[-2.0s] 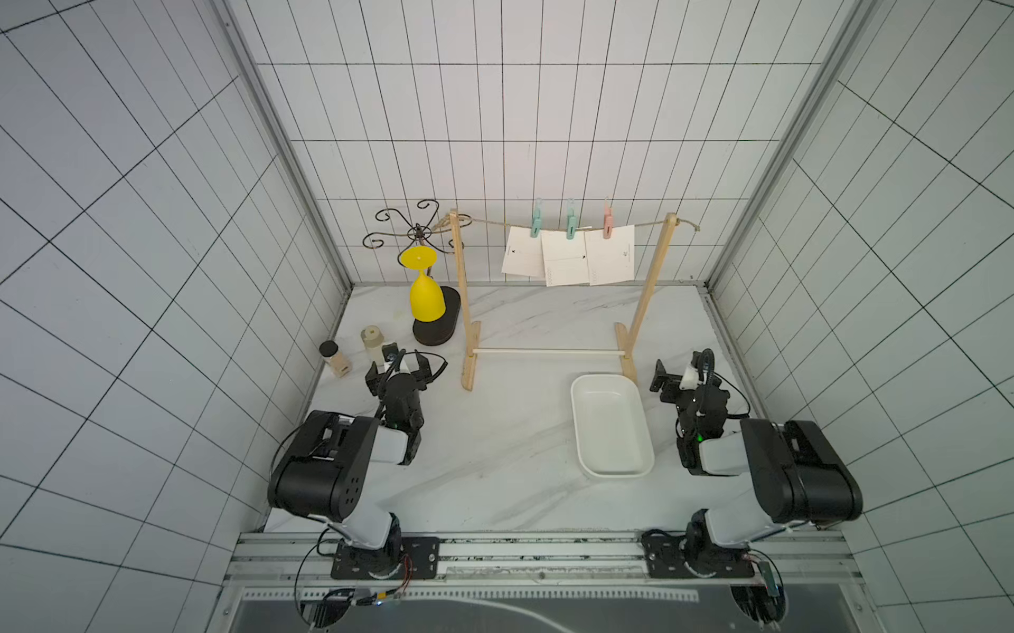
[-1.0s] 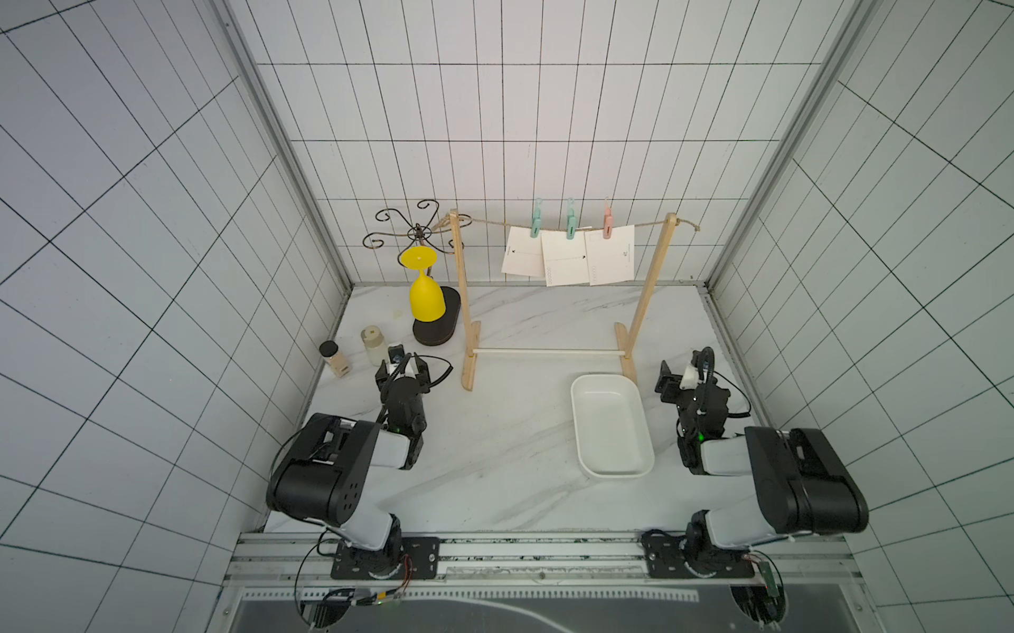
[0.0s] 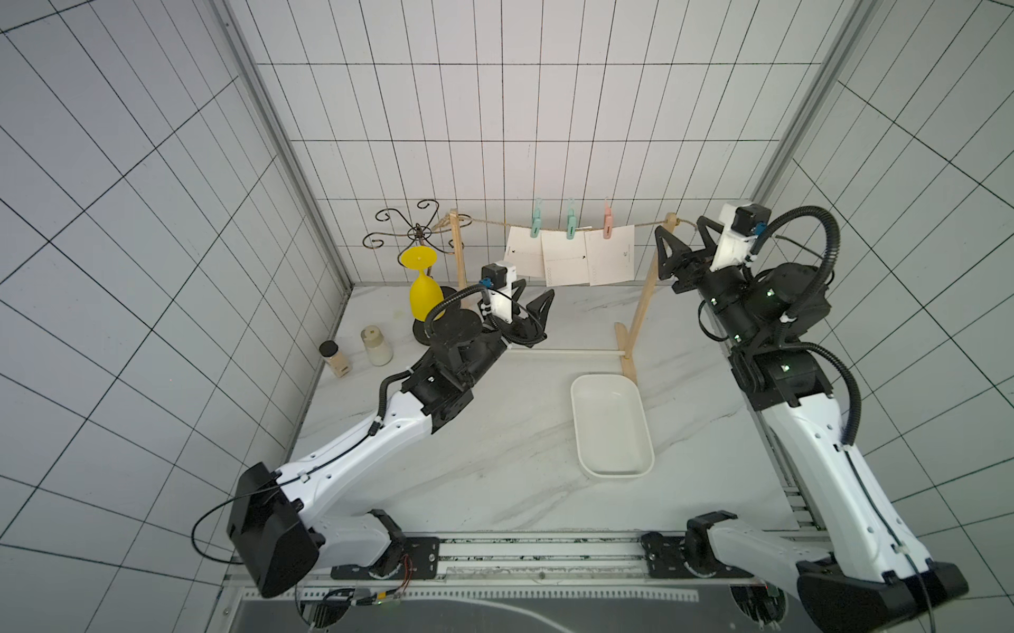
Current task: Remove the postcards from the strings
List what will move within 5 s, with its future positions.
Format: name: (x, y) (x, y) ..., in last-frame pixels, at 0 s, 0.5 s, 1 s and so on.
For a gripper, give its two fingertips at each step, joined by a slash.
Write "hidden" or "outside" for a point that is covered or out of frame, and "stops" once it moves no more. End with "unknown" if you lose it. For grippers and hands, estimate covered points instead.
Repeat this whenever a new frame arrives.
robot's left gripper: (525, 283)/(551, 292) (585, 268)/(610, 278) (580, 258)/(606, 265) (583, 257)/(609, 264) (595, 260)/(618, 269) (597, 261)/(618, 269) (595, 257)/(615, 265) (599, 255)/(619, 263) (602, 261)/(620, 268) stops
robot's right gripper: (656, 230)/(695, 221) (612, 181)/(645, 165) (623, 170)/(654, 156) (628, 169)/(659, 154) (629, 167)/(661, 152) stops

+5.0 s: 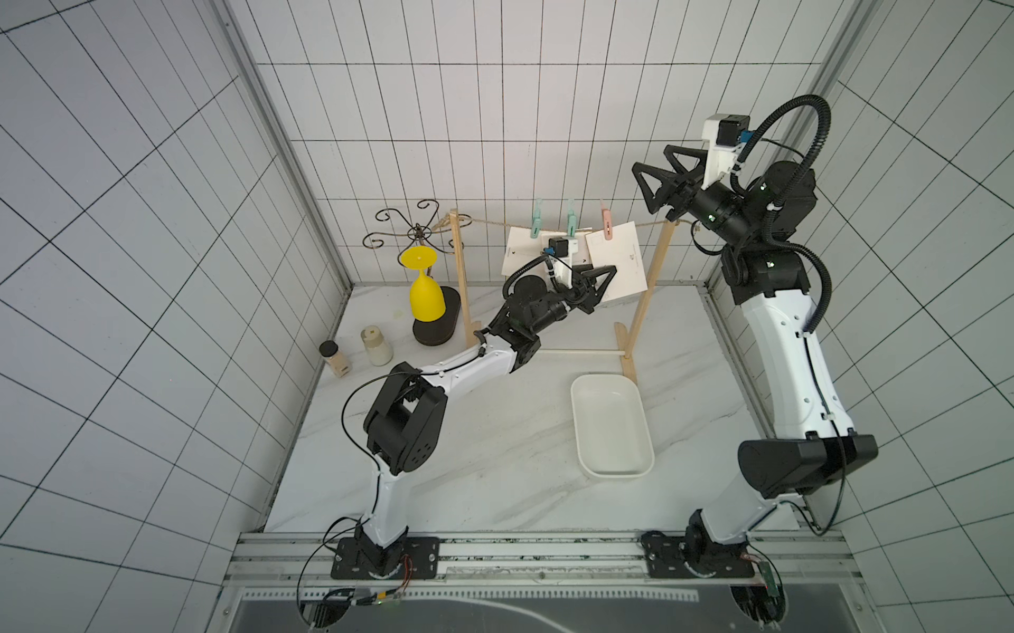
robot's left gripper: (608, 266)/(617, 270) (607, 267)/(618, 271) (613, 270)/(613, 270) (598, 265)/(599, 266) (596, 267)/(596, 267) stops
robot's right gripper: (637, 165)/(667, 149) (634, 167)/(663, 151) (632, 168)/(660, 153) (599, 191)/(623, 179) (595, 200)/(618, 184) (594, 208)/(615, 190) (591, 219)/(611, 200) (586, 221)/(607, 202) (582, 224)/(605, 206) (577, 229)/(599, 211) (581, 229)/(593, 215)

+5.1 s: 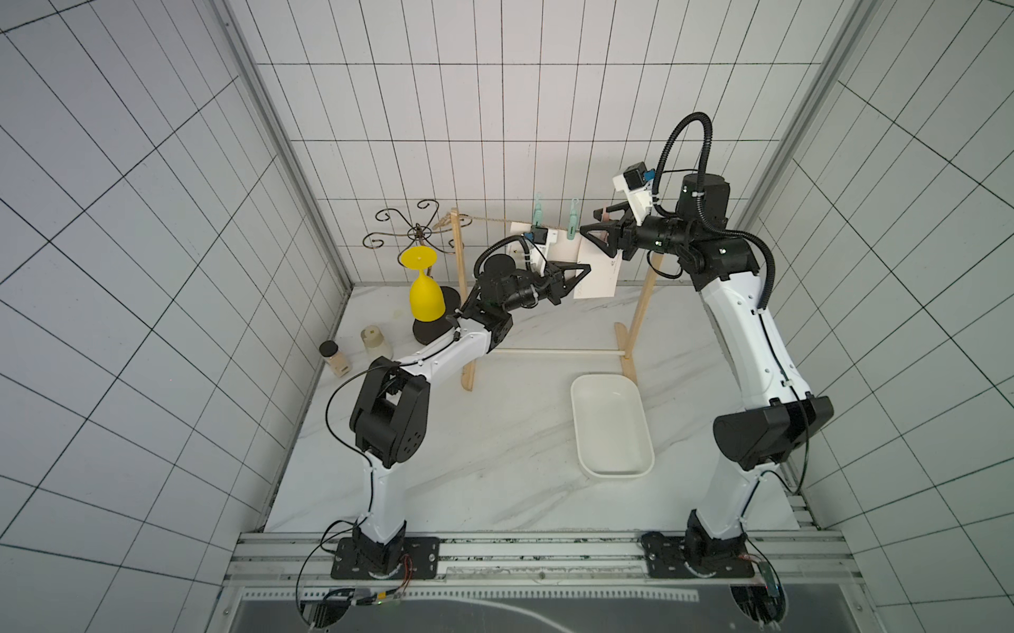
cream postcard: (599, 264) (599, 264) (599, 264) (600, 264) (601, 265) (602, 266) (603, 266) (602, 273) (599, 286) (577, 315) (538, 389)
pink clothespin: (597, 223) (603, 223) (607, 223) (607, 225) (607, 227) (607, 228) (607, 225) (612, 218) (621, 209) (636, 255) (617, 356)
robot's left gripper: (590, 268)/(590, 268) (591, 265)/(592, 266) (592, 266)/(592, 266) (592, 267)/(592, 267) (593, 268)/(593, 269) (594, 270)/(594, 270) (594, 270)/(594, 270) (595, 273)/(596, 273) (591, 287)/(592, 287) (565, 316)/(566, 316) (526, 393)/(526, 393)
robot's right gripper: (582, 229)/(595, 215) (592, 229)/(600, 217) (595, 228)/(600, 219) (597, 229)/(601, 220) (599, 228)/(601, 220) (600, 228)/(602, 221) (600, 226)/(602, 221) (612, 199)/(615, 193) (616, 197)/(619, 192) (636, 245)/(640, 240) (607, 358)/(611, 356)

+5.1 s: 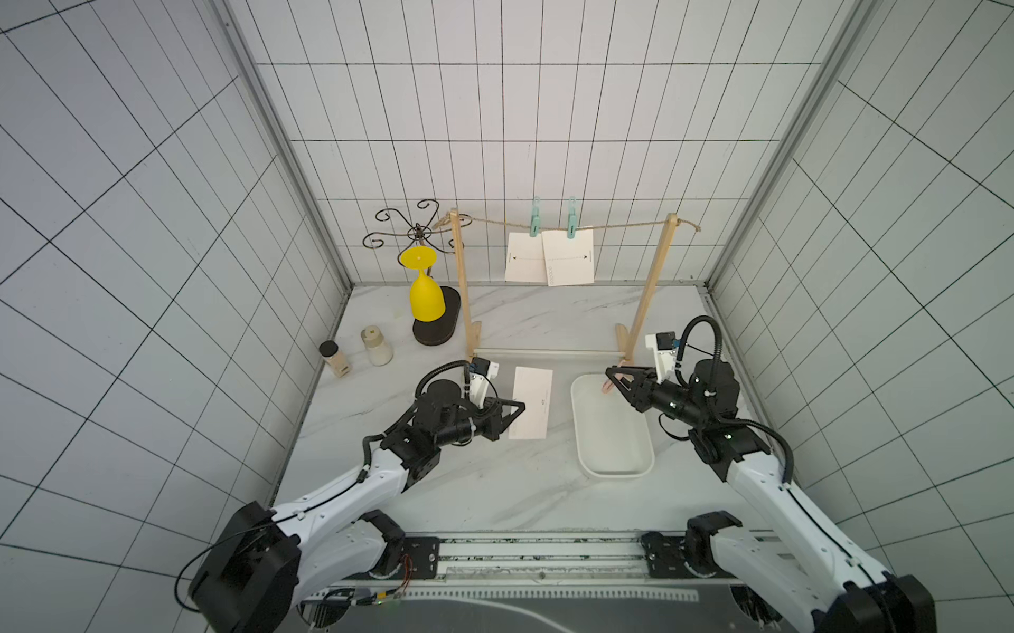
cream postcard: (531, 404) (532, 432) (534, 451) stops
pink clothespin: (613, 377) (612, 406) (606, 423) (604, 432) stops
robot's left gripper: (523, 406)/(524, 406) (520, 427)/(528, 428) (523, 418)/(532, 419) (514, 349)/(527, 352) (529, 294)/(546, 299) (538, 270)/(555, 276) (537, 262)/(554, 267) (542, 265)/(559, 269) (547, 261)/(564, 266) (557, 262)/(573, 268) (562, 262)/(575, 267)
robot's right gripper: (606, 371)/(610, 370) (606, 400)/(611, 401) (599, 405)/(614, 409) (600, 369)/(625, 372) (600, 279)/(623, 266) (592, 209)/(615, 189) (594, 185)/(616, 168) (597, 182)/(618, 165) (596, 182)/(615, 166) (597, 181)/(615, 165) (590, 181)/(605, 169)

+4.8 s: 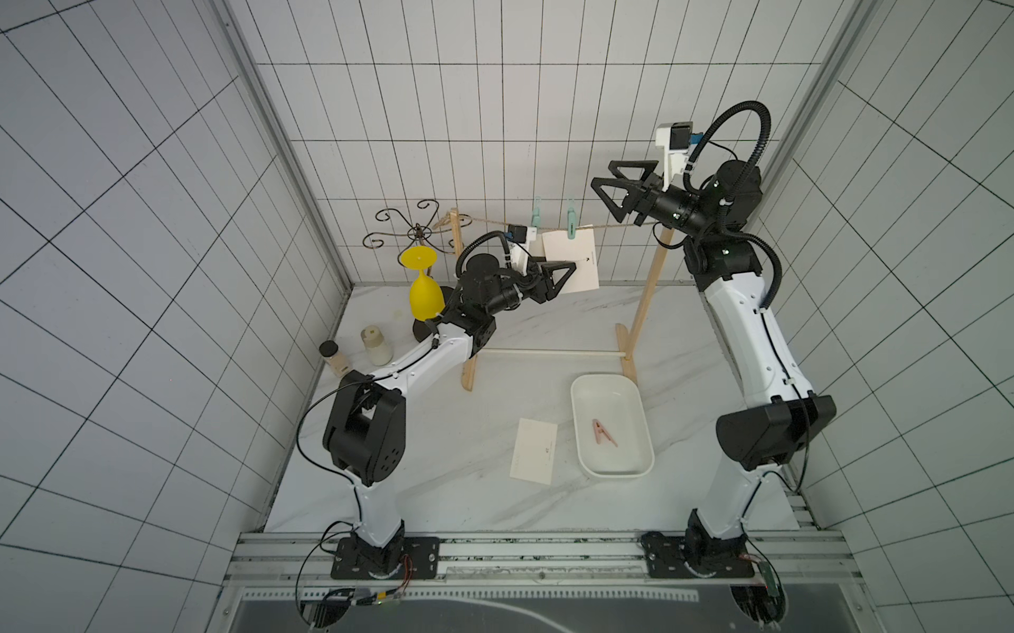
robot's right gripper: (595, 180)/(612, 164) (585, 186)/(600, 175) (575, 193)/(590, 180) (562, 210)/(577, 194) (559, 223)/(572, 205) (560, 227)/(568, 211) (560, 230)/(567, 214) (561, 231)/(565, 217) (565, 234)/(567, 221) stops

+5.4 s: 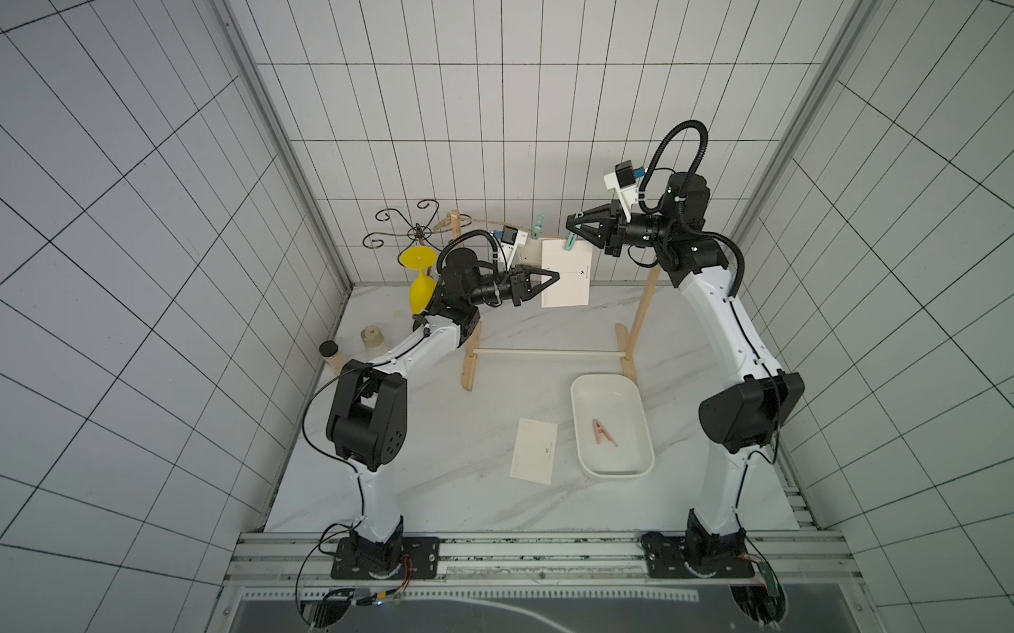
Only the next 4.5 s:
cream postcard: (566, 272) (566, 279) (559, 285) (549, 304) (535, 336) (524, 376) (522, 406) (523, 423) (525, 429) (526, 430)
cream postcard: (526, 255) (522, 272) (515, 318) (514, 328) stops
teal clothespin: (572, 233) (575, 214) (584, 204) (600, 231) (610, 284) (609, 348) (606, 392) (601, 412) (594, 408) (593, 405)
robot's left gripper: (558, 276)/(559, 276) (558, 285)/(559, 285) (553, 289)/(553, 290) (544, 302)/(545, 302) (527, 339)/(527, 339) (516, 386)/(516, 386) (516, 420)/(517, 420) (514, 425)/(518, 424) (498, 410)/(508, 409) (458, 370)/(483, 369)
robot's right gripper: (567, 224)/(567, 221) (570, 203)/(571, 201) (583, 188)/(584, 185) (608, 194)/(609, 190) (610, 273)/(612, 270) (601, 344)/(603, 343) (597, 388)/(600, 388) (595, 402)/(602, 403) (596, 398)/(612, 401) (597, 374)/(627, 377)

